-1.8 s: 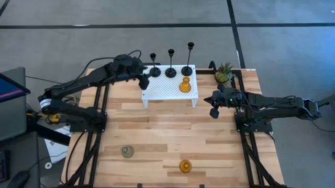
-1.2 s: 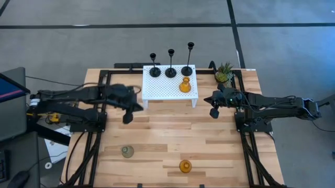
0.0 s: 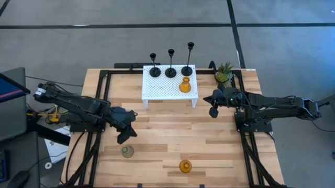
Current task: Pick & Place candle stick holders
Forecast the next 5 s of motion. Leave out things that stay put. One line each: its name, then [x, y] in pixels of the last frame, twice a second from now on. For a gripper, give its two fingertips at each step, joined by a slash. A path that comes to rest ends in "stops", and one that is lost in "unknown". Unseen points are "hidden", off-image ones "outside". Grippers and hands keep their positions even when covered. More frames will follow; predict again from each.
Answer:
green glass candle holder: [128, 151] [128, 151] [128, 151] [129, 151] [139, 147] [154, 142] [157, 141] stops
robot's left gripper: [136, 136]/[136, 136] [126, 147]/[126, 147] [119, 155]/[119, 155] [119, 157]/[119, 157] [133, 147]/[133, 147] [150, 138]/[150, 138] [151, 139]/[151, 139] [146, 135]/[146, 135] [142, 131]/[142, 131] [143, 131]/[142, 132] [143, 129]/[143, 132]

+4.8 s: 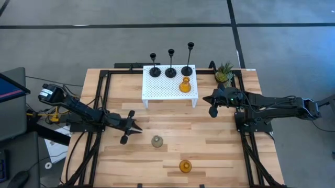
green glass candle holder: [157, 141] [157, 141] [157, 141] [157, 141] [157, 141] [157, 141] [157, 141] [157, 139] [156, 130] [156, 113] [157, 110]
robot's left gripper: [143, 131]/[142, 133] [145, 126]/[143, 133] [147, 125]/[145, 134] [155, 134]/[152, 143] [160, 135]/[157, 144] [162, 138]/[158, 147] [163, 140]/[160, 146] [163, 137]/[162, 142] [161, 127]/[161, 131] [159, 108]/[160, 112] [159, 104]/[160, 108]

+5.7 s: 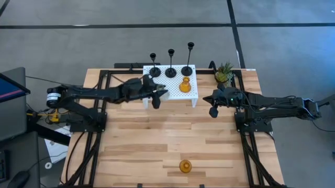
green glass candle holder: [163, 93] [169, 85] stops
robot's left gripper: [165, 86]/[167, 90] [173, 78]/[175, 82] [172, 77]/[174, 81] [173, 78]/[175, 83] [173, 77]/[176, 83] [173, 77]/[176, 83] [173, 77]/[176, 83] [173, 76]/[176, 83] [170, 76]/[174, 83] [169, 74]/[175, 84] [163, 76]/[168, 87]

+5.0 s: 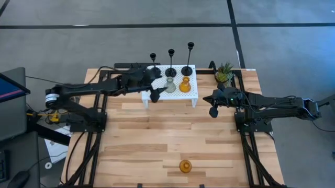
robot's left gripper: [162, 76]/[167, 87] [155, 101]/[155, 110] [153, 108]/[153, 113] [154, 108]/[154, 113] [149, 112]/[149, 113] [140, 112]/[140, 112] [139, 112]/[139, 112] [139, 112]/[139, 112] [139, 112]/[139, 112] [139, 112]/[139, 112] [142, 114]/[142, 114]
robot's right gripper: [203, 98]/[203, 98] [203, 98]/[203, 98] [203, 98]/[203, 98] [202, 100]/[202, 100] [201, 113]/[201, 113] [203, 116]/[203, 116] [201, 127]/[201, 127] [199, 137]/[199, 137] [197, 148]/[197, 146] [193, 165]/[193, 165] [191, 174]/[191, 174]

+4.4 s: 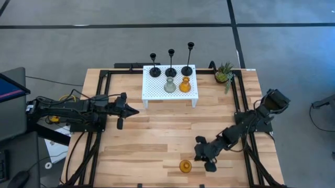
amber glass candle holder: [185, 166] [182, 163] [180, 161] [177, 158] [173, 148] [170, 138] [167, 130] stops
robot's left gripper: [139, 112]/[139, 112] [141, 114]/[141, 114] [143, 115]/[143, 115] [143, 114]/[143, 115] [143, 114]/[143, 115] [143, 114]/[143, 115] [143, 114]/[143, 115] [142, 119]/[142, 119] [143, 123]/[143, 123] [154, 124]/[154, 124] [157, 121]/[157, 121]
robot's right gripper: [195, 161]/[195, 160] [192, 175]/[192, 175] [188, 174]/[188, 174] [178, 165]/[178, 165] [172, 152]/[172, 152] [168, 140]/[168, 140] [166, 134]/[166, 134] [180, 137]/[180, 137] [189, 126]/[189, 126] [194, 121]/[194, 121] [194, 118]/[194, 118]

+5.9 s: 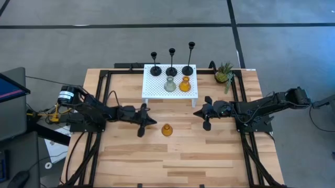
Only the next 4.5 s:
amber glass candle holder: [167, 130] [167, 130] [167, 130] [167, 130] [167, 130] [167, 130] [166, 130] [164, 128] [161, 127] [159, 126]
robot's left gripper: [157, 123]/[157, 123] [159, 127]/[159, 127] [159, 127]/[159, 127] [163, 124]/[163, 129] [166, 123]/[166, 134] [170, 123]/[169, 133] [170, 122]/[170, 130] [170, 124]/[170, 129] [170, 126]/[169, 130] [160, 117]/[161, 122]

